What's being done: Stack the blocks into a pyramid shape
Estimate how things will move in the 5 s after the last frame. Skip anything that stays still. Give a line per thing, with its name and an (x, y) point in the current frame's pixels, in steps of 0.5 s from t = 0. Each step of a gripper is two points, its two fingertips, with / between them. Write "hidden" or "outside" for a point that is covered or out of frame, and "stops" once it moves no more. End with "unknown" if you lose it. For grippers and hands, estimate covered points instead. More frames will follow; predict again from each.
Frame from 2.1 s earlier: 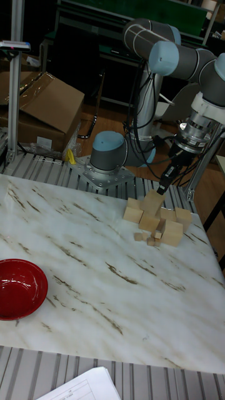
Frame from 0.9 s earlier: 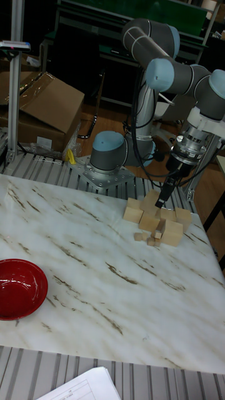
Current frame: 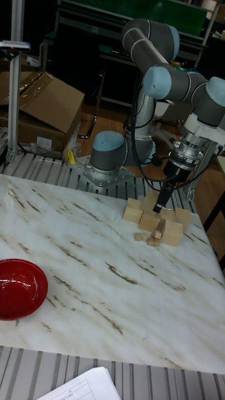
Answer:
black two-finger gripper: (156, 212)/(159, 206) (156, 207)/(159, 202) (156, 203)/(159, 198) (159, 203)/(161, 198) (165, 206)/(167, 201) (166, 206)/(167, 201) (166, 203)/(167, 198) (165, 198)/(167, 193) (165, 195)/(167, 190) stops

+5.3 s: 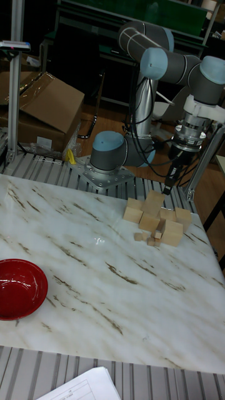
black two-finger gripper: (166, 194)/(167, 190) (163, 195)/(165, 190) (158, 195)/(161, 188) (154, 195)/(159, 186) (157, 197)/(161, 187) (157, 198)/(160, 188) (158, 200)/(160, 190) (156, 202)/(159, 192) (155, 204)/(158, 194) (154, 206)/(157, 196) (153, 208)/(156, 197)

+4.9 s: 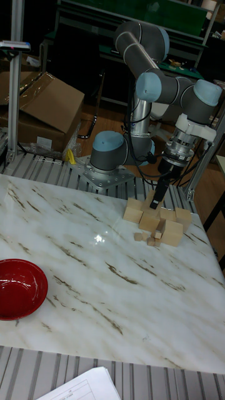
large wooden cube: (153, 203) (152, 202) (151, 200) (149, 200) (143, 199) (138, 199) (143, 202) (147, 205) (152, 208) (155, 212) (156, 211)
black two-finger gripper: (153, 208)/(156, 198) (152, 206)/(155, 196) (151, 204)/(154, 194) (148, 202)/(152, 193) (142, 202)/(147, 193) (137, 202)/(141, 192) (140, 204)/(147, 195) (144, 206)/(153, 198) (147, 209)/(159, 201) (149, 212)/(163, 205) (149, 211)/(165, 205)

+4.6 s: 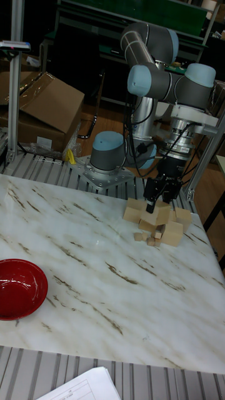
large wooden cube: (155, 212) (157, 211) (158, 210) (154, 211) (149, 215) (142, 222) (139, 226) (140, 227) (141, 228) (143, 230) (143, 230)
black two-finger gripper: (149, 212)/(163, 205) (150, 211)/(165, 204) (150, 210)/(167, 204) (146, 213)/(163, 205) (141, 217)/(158, 208) (136, 225)/(151, 213) (133, 230)/(147, 217) (133, 231)/(150, 218) (133, 232)/(152, 220) (134, 234)/(155, 223) (133, 235)/(155, 224)

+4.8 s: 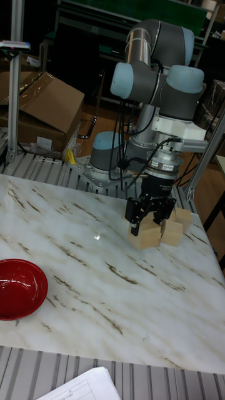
large wooden cube: (144, 231) (141, 229) (132, 230) (114, 233) (96, 237) (89, 244) (90, 249) (96, 251) (101, 252) (102, 254) (99, 256)
black two-finger gripper: (134, 235)/(156, 224) (131, 234)/(154, 223) (122, 235)/(144, 223) (105, 238)/(124, 224) (89, 242)/(105, 226) (81, 249)/(98, 233) (81, 254)/(102, 240) (84, 254)/(109, 244) (88, 254)/(115, 248) (88, 255)/(117, 251) (85, 256)/(114, 254)

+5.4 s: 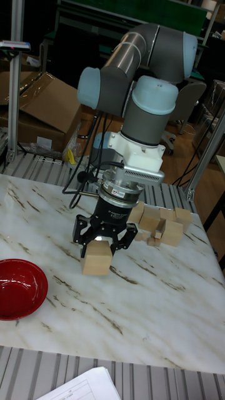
large wooden cube: (97, 258) (97, 258) (96, 260) (93, 262) (91, 265) (90, 270) (88, 272) (86, 274) (85, 272) (85, 267) (83, 267)
black two-finger gripper: (82, 257)/(112, 256) (83, 258)/(113, 257) (82, 259)/(110, 260) (80, 261)/(107, 264) (78, 264)/(105, 268) (76, 268)/(103, 273) (75, 270)/(101, 275) (73, 273)/(100, 278) (72, 271)/(98, 276) (72, 266)/(98, 271) (70, 266)/(96, 271)

